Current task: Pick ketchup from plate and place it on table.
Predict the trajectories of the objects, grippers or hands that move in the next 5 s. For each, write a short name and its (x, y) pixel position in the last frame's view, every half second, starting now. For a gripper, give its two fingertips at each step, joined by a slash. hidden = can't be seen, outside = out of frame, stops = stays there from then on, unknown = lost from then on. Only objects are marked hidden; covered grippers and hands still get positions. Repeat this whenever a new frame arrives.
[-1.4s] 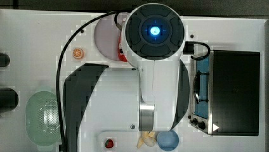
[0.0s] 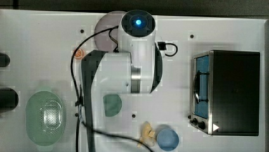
red ketchup bottle: hidden hidden hidden hidden hidden hidden hidden hidden hidden (146, 59) (145, 75)
gripper: (141, 74)/(123, 61) (140, 61)/(121, 54) (140, 45)/(121, 43) (132, 44)/(115, 42) (133, 44)/(117, 43) (130, 41)/(119, 40) (131, 40)/(119, 39) (134, 38)/(121, 36) (147, 33)/(130, 29) (155, 66)/(140, 62) (153, 87)/(140, 83)

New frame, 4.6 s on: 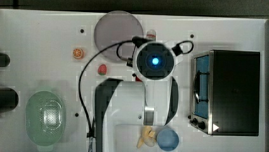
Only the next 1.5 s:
red ketchup bottle: (146, 59) (144, 75) (144, 76) (143, 78)
gripper: (155, 70)/(140, 66) (153, 88)/(140, 85) (149, 96)/(134, 91) (154, 87)/(136, 82)

